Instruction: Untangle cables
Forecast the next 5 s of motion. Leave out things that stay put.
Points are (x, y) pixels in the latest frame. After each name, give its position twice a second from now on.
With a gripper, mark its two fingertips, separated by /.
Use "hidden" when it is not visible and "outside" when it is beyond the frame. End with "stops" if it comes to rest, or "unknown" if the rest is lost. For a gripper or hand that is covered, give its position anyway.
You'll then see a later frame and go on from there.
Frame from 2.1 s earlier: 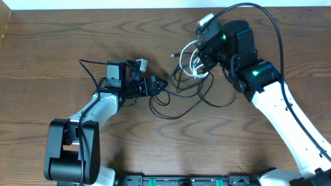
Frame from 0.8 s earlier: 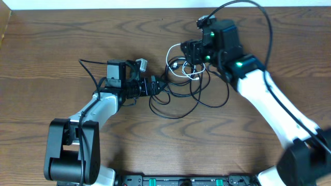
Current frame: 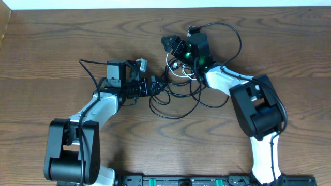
white cable: (184, 66) (188, 64) (192, 61) (193, 67) (224, 69) (209, 76) (209, 75) (219, 70) (229, 64) (222, 69) (215, 74)
black cable bundle: (185, 90) (186, 91) (187, 91) (187, 93) (195, 94) (201, 98) (203, 99) (203, 98) (202, 97) stops
robot's right gripper: (163, 39)/(173, 47) (162, 40)/(162, 40) (172, 36)/(172, 36) (179, 63)/(179, 63) (223, 41)/(223, 41) (199, 66)/(199, 66) (172, 68)/(172, 68) (197, 53)/(197, 53) (263, 59)/(263, 59) (237, 49)/(259, 53) (197, 52)/(212, 52)

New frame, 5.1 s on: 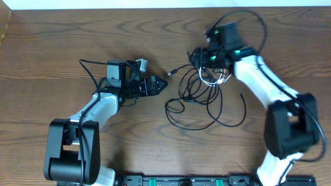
white cable: (214, 75) (213, 75) (213, 75) (212, 75) (209, 75) (197, 65) (201, 49) (218, 58) (213, 65) (208, 72) (202, 73)
black cable bundle: (201, 96) (201, 96) (201, 96) (201, 96) (200, 96) (195, 91) stops
robot's right gripper: (190, 59)/(203, 60) (193, 60)/(203, 65) (197, 58)/(205, 63) (197, 60)/(204, 65) (197, 64)/(197, 64) (186, 47)/(186, 47) (211, 48)/(211, 48) (257, 35)/(257, 35) (217, 43)/(237, 42) (182, 53)/(193, 55) (182, 55)/(191, 62)

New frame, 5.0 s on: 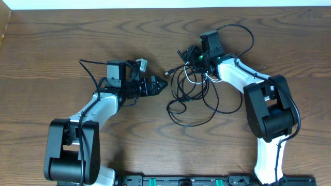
white cable: (202, 73) (199, 73) (197, 63) (198, 44) (188, 43) (186, 69) (197, 96) (190, 95) (183, 86) (180, 90) (180, 91)
black cable bundle: (194, 92) (194, 92) (194, 91) (194, 77) (193, 73) (198, 87) (209, 102) (210, 105) (207, 104) stops
robot's right gripper: (182, 55)/(191, 62) (183, 57)/(189, 61) (178, 51)/(178, 51) (203, 9)/(203, 9) (183, 71)/(183, 71) (202, 56)/(202, 56) (200, 103)/(200, 103) (179, 96)/(179, 96) (189, 89)/(191, 88) (187, 99)/(197, 92) (186, 96)/(194, 95)

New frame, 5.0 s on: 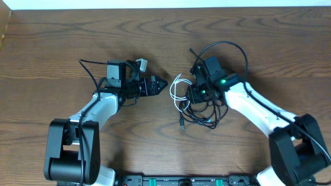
white cable: (180, 91) (179, 90) (176, 81) (181, 84) (178, 89) (175, 91) (175, 92) (176, 95) (177, 101) stops
black cable bundle: (206, 106) (204, 104) (200, 98) (200, 98) (200, 98) (200, 98) (199, 97) (199, 98) (198, 101) stops
robot's left gripper: (151, 85)/(166, 83) (151, 85)/(166, 83) (151, 85)/(166, 83) (151, 85)/(166, 83) (151, 85)/(166, 83) (151, 85)/(166, 83) (150, 85)/(166, 83) (151, 85)/(166, 83) (151, 85)/(166, 83) (151, 89)/(167, 86) (146, 98)/(166, 96)
robot's right gripper: (186, 96)/(194, 95) (181, 92)/(191, 94) (174, 76)/(174, 76) (178, 88)/(194, 83) (176, 103)/(188, 90) (168, 108)/(176, 95) (172, 101)/(172, 101) (190, 84)/(190, 84) (211, 75)/(214, 73) (211, 79)/(212, 79) (212, 79)/(213, 79)

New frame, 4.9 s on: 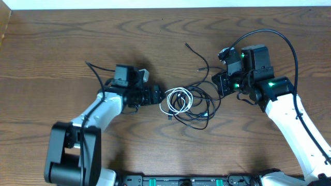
white cable: (177, 101) (177, 101) (177, 101) (176, 95) (167, 89) (156, 87) (155, 87) (155, 87) (156, 88) (156, 88) (159, 97)
robot's left gripper: (146, 99)/(165, 96) (153, 92)/(172, 93) (158, 94)/(173, 94) (165, 99)/(166, 99) (153, 78)/(154, 78) (132, 84)/(133, 84) (132, 85)/(133, 84) (132, 85)/(133, 84) (132, 85)/(133, 84) (132, 85)/(132, 84) (150, 100)/(151, 100)
robot's right gripper: (212, 79)/(212, 79) (214, 79)/(214, 79) (215, 79)/(215, 79) (215, 80)/(216, 80) (214, 82)/(217, 81) (195, 97)/(197, 97) (182, 110)/(187, 112) (177, 108)/(179, 109) (184, 110)/(184, 110) (197, 92)/(197, 92) (191, 96)/(202, 96)

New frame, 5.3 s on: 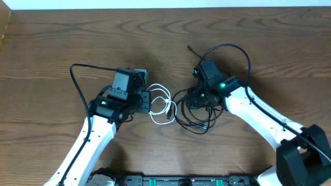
white cable: (161, 103) (143, 106) (142, 115) (148, 115) (151, 115) (152, 115) (154, 114) (157, 114) (160, 114) stops
robot's left gripper: (145, 98)/(146, 99) (117, 102)/(120, 102) (80, 79)/(86, 75) (98, 106)/(116, 96) (123, 108)/(146, 97) (135, 108)/(159, 99) (141, 115)/(163, 107) (145, 110)/(167, 104) (146, 105)/(169, 105) (150, 105)/(172, 103) (160, 108)/(162, 107)
robot's right gripper: (187, 101)/(198, 101) (186, 102)/(198, 102) (186, 100)/(198, 100) (186, 100)/(200, 100) (186, 98)/(203, 98) (209, 91)/(225, 95) (212, 93)/(228, 96) stops

